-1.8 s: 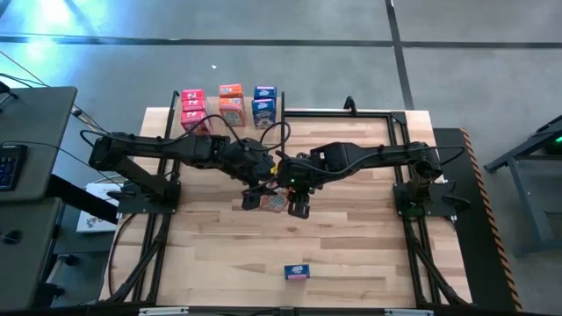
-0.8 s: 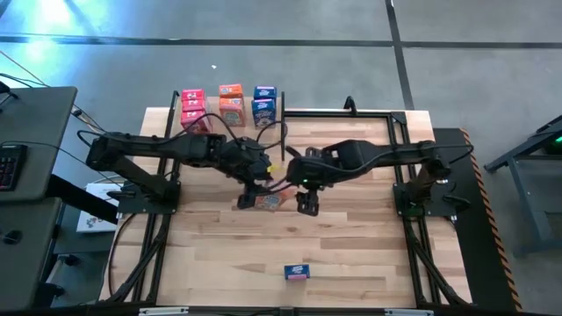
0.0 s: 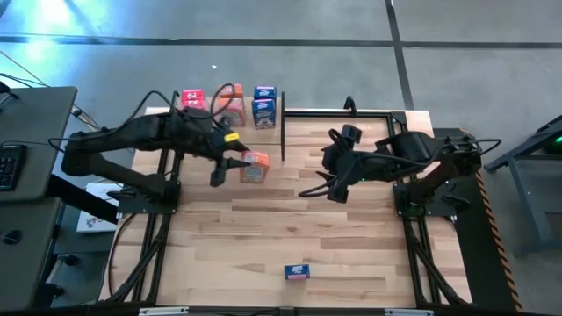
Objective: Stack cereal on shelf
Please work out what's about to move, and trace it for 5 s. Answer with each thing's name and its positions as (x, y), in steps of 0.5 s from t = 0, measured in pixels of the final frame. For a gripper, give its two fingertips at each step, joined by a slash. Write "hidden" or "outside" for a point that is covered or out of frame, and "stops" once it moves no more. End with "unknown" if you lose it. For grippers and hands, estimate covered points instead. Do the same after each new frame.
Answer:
orange cereal box: (255, 168) (243, 158) (234, 151) (234, 150) (235, 150) (237, 148) (236, 140) (233, 136) (231, 133) (233, 133) (234, 128)
robot's left gripper: (251, 153)/(251, 164) (237, 145)/(237, 155) (228, 137)/(229, 148) (228, 138)/(230, 148) (229, 137)/(230, 147) (230, 135)/(231, 145) (229, 128)/(232, 138) (225, 124)/(228, 133) (224, 122)/(226, 131) (227, 121)/(229, 130) (229, 116)/(230, 125)
robot's right gripper: (317, 171)/(322, 151) (323, 170)/(328, 152) (341, 169)/(345, 153) (349, 176)/(352, 162) (353, 195)/(350, 180) (351, 198)/(348, 184) stops

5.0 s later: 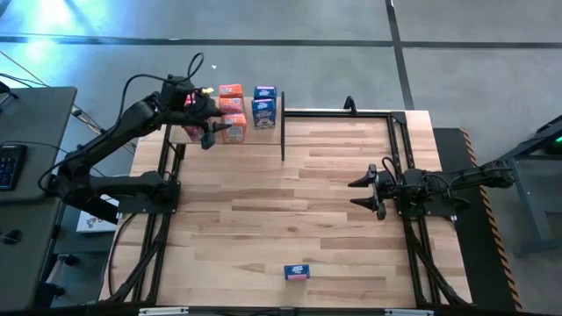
robot's left gripper: (229, 116)/(230, 125) (228, 114)/(230, 123) (231, 113)/(232, 122) (229, 112)/(231, 122) (226, 111)/(229, 123) (220, 106)/(224, 118) (232, 108)/(237, 120) (243, 109)/(250, 120) (249, 113)/(257, 123) (249, 116)/(259, 124) (249, 118)/(260, 125)

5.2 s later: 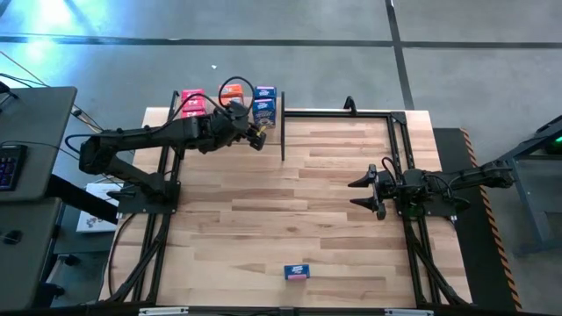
robot's left gripper: (248, 117)/(259, 124) (245, 120)/(256, 126) (251, 126)/(261, 134) (245, 129)/(254, 139) (239, 145)/(246, 156) (231, 145)/(237, 157) (225, 139)/(232, 150) stops
robot's right gripper: (350, 201)/(347, 187) (350, 201)/(347, 187) (350, 201)/(347, 187) (350, 201)/(347, 187) (349, 199)/(348, 185) (348, 192)/(348, 179) (355, 189)/(352, 175) (353, 190)/(346, 176) (336, 210)/(328, 195) (317, 241)/(313, 223) (308, 268)/(305, 249)

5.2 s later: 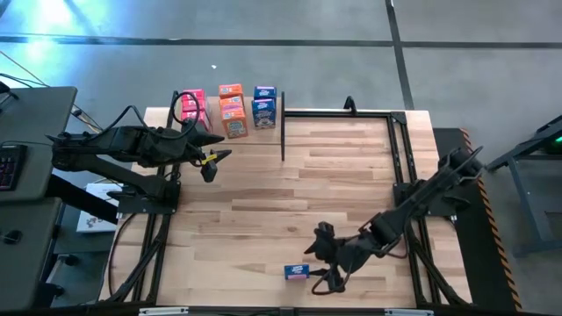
blue cereal box: (297, 272) (297, 272) (297, 272) (297, 271) (296, 270) (291, 262) (278, 239) (263, 192) (265, 149) (267, 134) (266, 132)
robot's left gripper: (225, 138)/(231, 150) (225, 138)/(231, 150) (225, 138)/(231, 150) (225, 138)/(231, 150) (225, 138)/(231, 150) (225, 138)/(231, 150) (225, 138)/(231, 150) (225, 138)/(231, 150) (225, 138)/(231, 150) (217, 123)/(226, 135) (212, 112)/(222, 123)
robot's right gripper: (308, 273)/(305, 254) (307, 278)/(305, 259) (306, 279)/(305, 261) (304, 280)/(303, 262) (302, 277)/(302, 264) (298, 276)/(298, 265) (285, 245)/(285, 235) (272, 199)/(271, 188) (270, 150)/(271, 141) (271, 136)/(271, 127) (271, 134)/(271, 125)

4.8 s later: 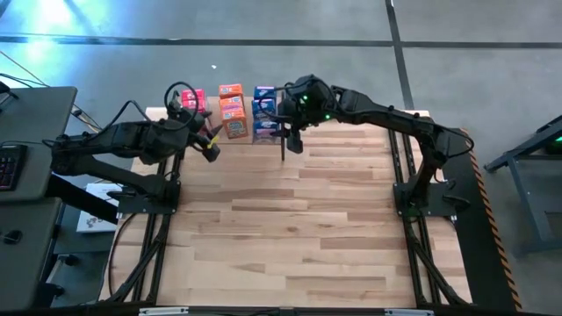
robot's right gripper: (271, 134)/(271, 125) (270, 136)/(270, 127) (270, 134)/(271, 125) (270, 131)/(271, 122) (270, 131)/(271, 122) (269, 131)/(270, 121) (269, 130)/(270, 119) (269, 128)/(271, 116) (270, 127)/(272, 115) (278, 128)/(281, 115) (279, 135)/(282, 122)

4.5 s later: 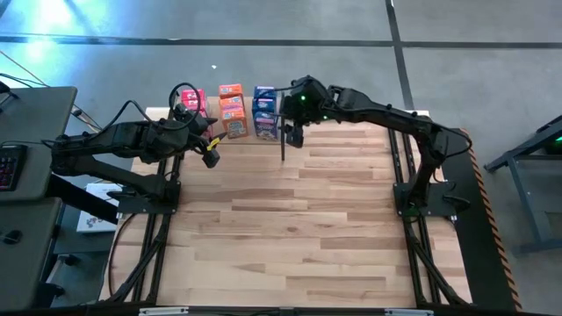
robot's left gripper: (218, 120)/(226, 132) (218, 120)/(226, 132) (218, 120)/(226, 132) (218, 120)/(226, 132) (218, 120)/(226, 132) (219, 117)/(227, 130) (224, 105)/(233, 119) (227, 91)/(237, 103) (232, 99)/(240, 112) (230, 102)/(235, 116) (232, 106)/(237, 119)
robot's right gripper: (278, 128)/(281, 115) (279, 135)/(282, 122) (275, 136)/(278, 124) (276, 138)/(280, 125) (267, 132)/(272, 119) (271, 122)/(277, 108) (291, 115)/(296, 101) (301, 122)/(306, 107) (304, 126)/(309, 111) stops

